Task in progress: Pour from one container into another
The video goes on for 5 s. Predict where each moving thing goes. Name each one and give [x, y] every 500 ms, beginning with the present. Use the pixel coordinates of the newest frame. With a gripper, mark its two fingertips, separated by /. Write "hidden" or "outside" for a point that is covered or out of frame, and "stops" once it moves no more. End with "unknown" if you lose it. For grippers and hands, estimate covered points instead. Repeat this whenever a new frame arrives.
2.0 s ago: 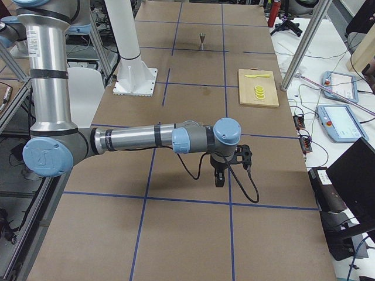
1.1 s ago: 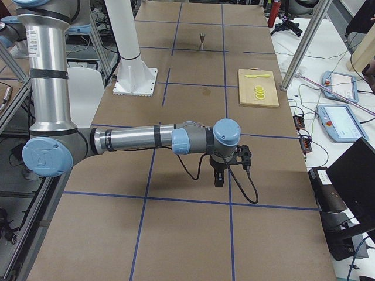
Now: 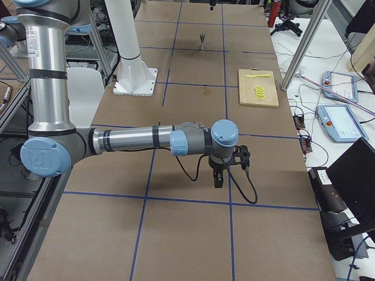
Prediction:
robot's left gripper: [213, 10]/[211, 14] [210, 20]/[208, 23] [205, 28]/[203, 32] [204, 28]/[202, 33] [200, 30]/[199, 36] [198, 31]/[197, 37] [198, 34]/[197, 41] [198, 38]/[198, 45] [200, 39]/[199, 46] stops

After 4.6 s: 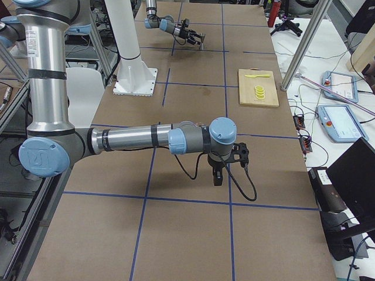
steel jigger: [202, 42] [202, 42] [202, 42] [202, 42] [202, 42] [202, 42] [202, 42] [203, 40] [203, 37] [203, 35] [203, 33]
robot's left gripper: [201, 41]/[200, 47] [201, 42]/[201, 48] [201, 43]/[200, 49] [202, 43]/[201, 50] [203, 42]/[203, 48] [205, 43]/[204, 49] [205, 43]/[205, 49] [207, 44]/[206, 47] [207, 43]/[207, 44] [208, 41]/[207, 42] [208, 40]/[207, 41]

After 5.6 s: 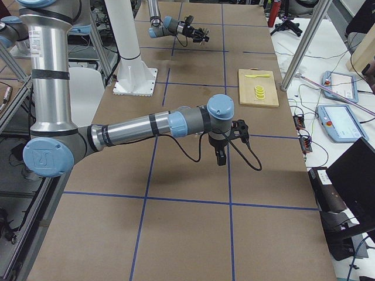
steel jigger: [204, 36] [206, 37] [208, 38] [210, 39] stops
robot's right gripper: [215, 143]/[220, 161] [216, 128]/[220, 146] [213, 118]/[216, 134] [203, 111]/[204, 125] [196, 110]/[196, 123] [190, 115]/[189, 127] [190, 119]/[189, 131] [191, 122]/[190, 133] [195, 122]/[194, 133] [200, 124]/[199, 135] [202, 124]/[201, 136]

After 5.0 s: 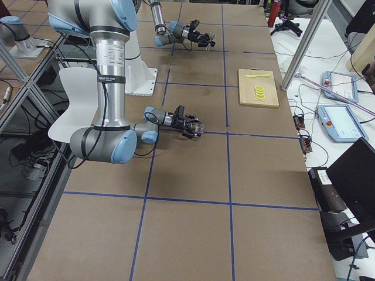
steel jigger: [210, 42] [210, 42] [210, 42] [210, 42] [209, 48] [207, 54] [205, 56] [203, 57] [201, 58] stops
small clear glass cup: [199, 129] [200, 124] [200, 119] [200, 114] [200, 101] [199, 88] [195, 76] [190, 63] [187, 54] [191, 52] [195, 51]
robot's left gripper: [215, 47]/[214, 49] [215, 47]/[214, 48] [215, 47]/[214, 48] [215, 47]/[214, 49] [215, 52]/[214, 54] [212, 60]/[211, 62] [207, 64]/[205, 65] [206, 65]/[204, 66] [206, 65]/[204, 66] [205, 66]/[203, 67] [204, 69]/[202, 70]
robot's right gripper: [202, 124]/[201, 136] [203, 126]/[202, 136] [204, 127]/[204, 133] [205, 115]/[205, 121] [206, 102]/[206, 108] [204, 91]/[205, 96] [195, 75]/[197, 79] [190, 62]/[192, 65] [190, 56]/[193, 59] [193, 54]/[196, 56] [199, 54]/[202, 56]

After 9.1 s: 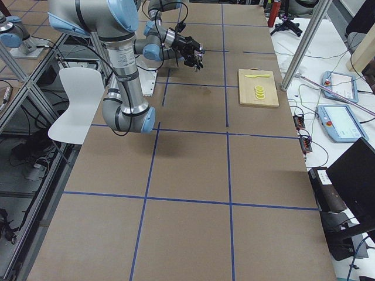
steel jigger: [198, 63] [198, 63] [197, 63] [197, 63] [197, 63] [197, 63] [197, 62] [198, 61] [199, 59] [203, 52] [207, 42]
robot's left gripper: [202, 70]/[200, 71] [202, 70]/[199, 71] [201, 70]/[199, 71] [201, 70]/[199, 72] [201, 70]/[199, 72] [201, 70]/[199, 72] [202, 70]/[200, 71] [202, 69]/[200, 70] [203, 67]/[201, 68] [208, 60]/[206, 61] [214, 48]/[212, 50]
robot's right gripper: [201, 56]/[205, 53] [202, 56]/[206, 53] [202, 57]/[206, 53] [202, 57]/[206, 53] [202, 57]/[206, 53] [202, 57]/[206, 53] [202, 57]/[206, 53] [202, 56]/[205, 54] [203, 51]/[206, 51] [203, 53]/[206, 55] [205, 60]/[207, 63]

